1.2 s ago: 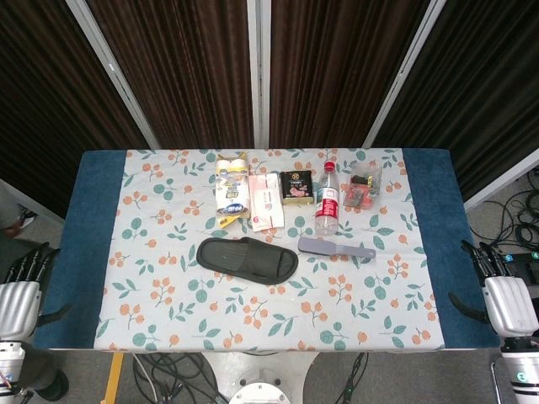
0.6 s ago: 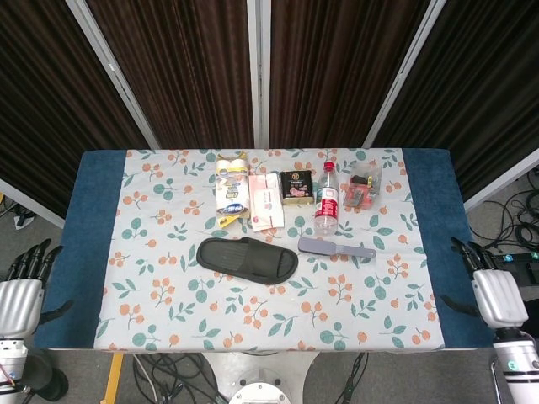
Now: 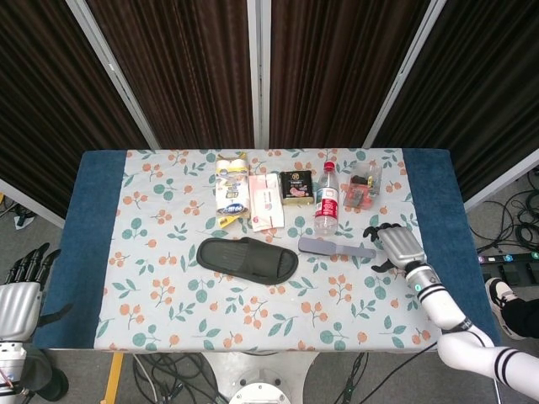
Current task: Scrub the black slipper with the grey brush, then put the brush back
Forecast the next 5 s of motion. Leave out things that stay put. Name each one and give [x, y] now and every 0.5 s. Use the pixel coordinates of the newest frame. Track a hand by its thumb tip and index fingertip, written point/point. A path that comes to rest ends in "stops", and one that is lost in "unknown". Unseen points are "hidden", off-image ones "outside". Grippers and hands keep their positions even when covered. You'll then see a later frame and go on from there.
grey brush: [334, 248] [334, 248] [333, 250] [331, 247] [332, 243] [327, 239] [312, 238] [306, 240] [294, 249] [282, 256] [279, 257]
left robot hand: [72, 306]/[61, 250] [71, 307]/[60, 252] [69, 310]/[56, 255] [67, 311]/[53, 256] [82, 290]/[77, 242] [124, 272]/[132, 228] [188, 269]/[211, 224] [206, 270]/[229, 231] [211, 270]/[230, 237] stops
right robot hand: [371, 268]/[364, 236] [356, 269]/[349, 245] [346, 270]/[343, 247] [340, 264]/[339, 246] [343, 254]/[343, 240] [341, 247]/[340, 235] [328, 245]/[326, 232] [322, 248]/[319, 235] [310, 255]/[305, 243] [300, 260]/[292, 248] [298, 261]/[288, 249]

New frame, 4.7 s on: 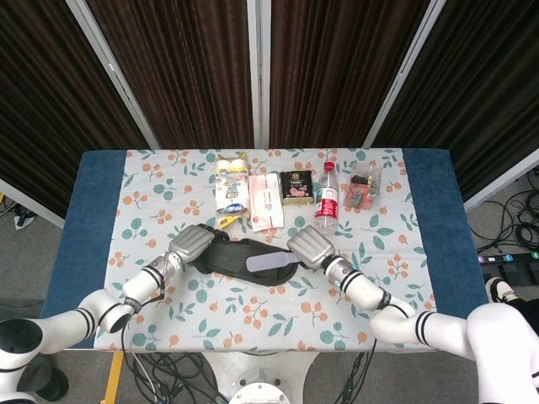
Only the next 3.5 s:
grey brush: [280, 259] [278, 256] [283, 266] [273, 257] [275, 262] [310, 254] [340, 250] [337, 256]
left robot hand: [211, 271]/[229, 239] [211, 271]/[230, 239] [210, 271]/[229, 238] [210, 271]/[228, 238] [209, 271]/[227, 237] [206, 268]/[231, 228] [179, 256]/[195, 206] [141, 261]/[148, 209]
right robot hand: [299, 263]/[289, 252] [298, 259]/[287, 247] [302, 266]/[291, 255] [293, 258]/[282, 247] [295, 264]/[283, 253] [329, 259]/[322, 247] [355, 260]/[352, 246] [364, 264]/[349, 225]

